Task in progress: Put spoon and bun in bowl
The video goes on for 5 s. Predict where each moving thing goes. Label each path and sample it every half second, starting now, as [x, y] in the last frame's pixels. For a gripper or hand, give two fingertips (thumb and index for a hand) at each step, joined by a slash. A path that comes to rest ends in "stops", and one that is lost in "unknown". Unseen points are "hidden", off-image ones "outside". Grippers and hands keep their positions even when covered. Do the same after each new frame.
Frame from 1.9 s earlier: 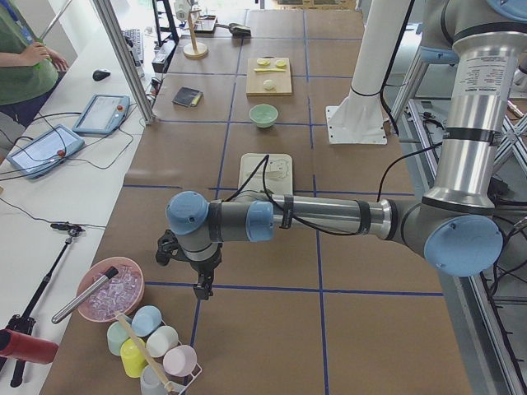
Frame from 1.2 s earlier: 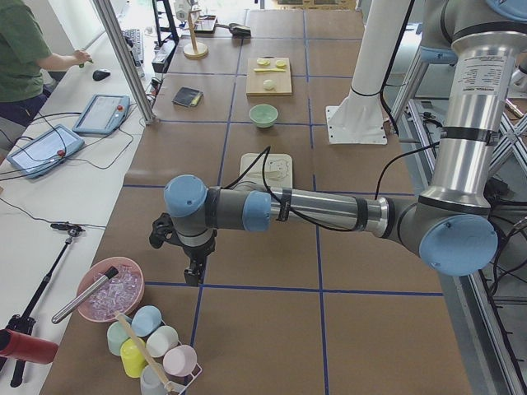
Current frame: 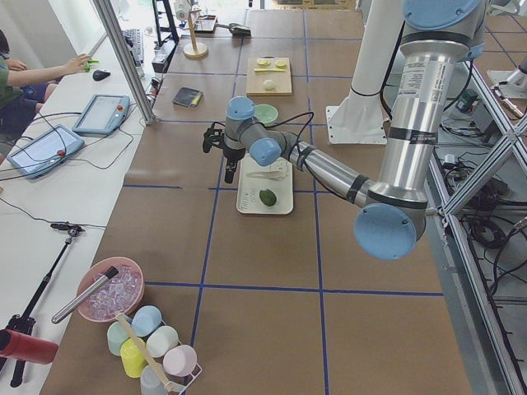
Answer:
white spoon: [264, 174] [264, 174] [264, 174] [264, 174] [264, 174] [264, 174] [264, 173] [260, 160] [256, 146] [253, 133] [250, 122]
human hand on the left: [21, 63]/[28, 68] [16, 67]/[22, 70] [11, 70]/[16, 72] [10, 68]/[15, 72] stops
human hand on the right: [85, 61]/[91, 57] [51, 68]/[57, 64] [18, 74]/[26, 71] [12, 73]/[18, 70] stops
robot's left gripper: [228, 183]/[233, 164] [244, 175]/[245, 158] [252, 177]/[252, 161] [254, 178]/[254, 166] [257, 179]/[257, 168] [257, 178]/[257, 170] [257, 176]/[257, 173] [256, 167]/[256, 164] [247, 140]/[247, 137] [244, 126]/[243, 124] [244, 121]/[243, 118]
robot's right gripper: [253, 8]/[254, 3] [252, 9]/[253, 3] [252, 9]/[253, 4] [249, 12]/[251, 7] [247, 18]/[250, 13] [245, 21]/[249, 17] [245, 23]/[248, 19] [244, 31]/[248, 27] [248, 52]/[252, 47] [257, 74]/[260, 67] [264, 85]/[266, 77]

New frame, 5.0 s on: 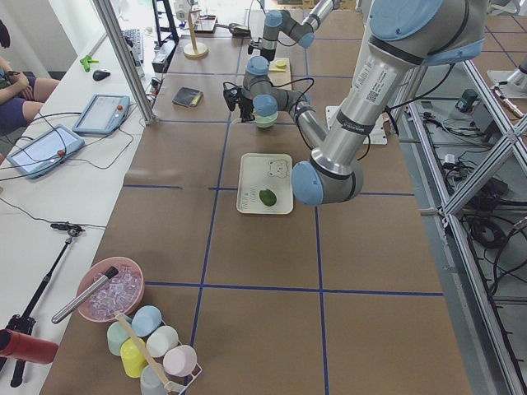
robot's left gripper: [244, 121]/[243, 118] [246, 120]/[244, 117] [247, 119]/[246, 116] [253, 118]/[252, 115] [255, 117]/[252, 112] [255, 118]/[249, 101] [240, 128]/[238, 111] [224, 145]/[226, 128] [210, 163]/[217, 148] [195, 196]/[206, 179] [188, 250]/[203, 229]
robot's right gripper: [264, 85]/[266, 77] [267, 87]/[269, 79] [270, 88]/[271, 80] [270, 88]/[271, 85] [269, 85]/[270, 84] [263, 84]/[264, 83] [263, 97]/[263, 96] [265, 109]/[266, 107] [265, 110]/[268, 104] [265, 110]/[268, 103] [263, 100]/[266, 94]

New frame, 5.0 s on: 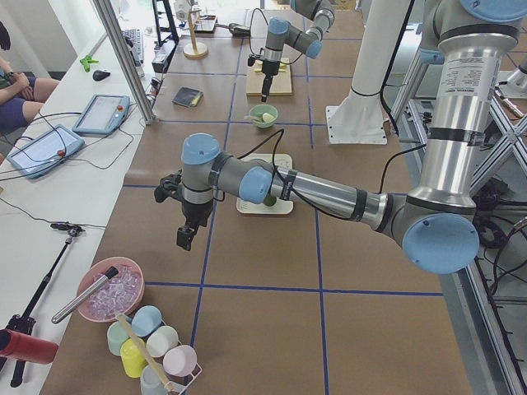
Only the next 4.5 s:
robot's left gripper: [187, 246]/[203, 225] [203, 274]/[215, 247] [216, 280]/[225, 253] [217, 281]/[226, 253] [217, 282]/[226, 254] [220, 284]/[229, 256] stops
robot's right gripper: [264, 103]/[267, 96] [254, 73]/[256, 66] [244, 41]/[244, 34] [250, 18]/[248, 11] [259, 8]/[256, 2] [262, 7]/[260, 2] stops

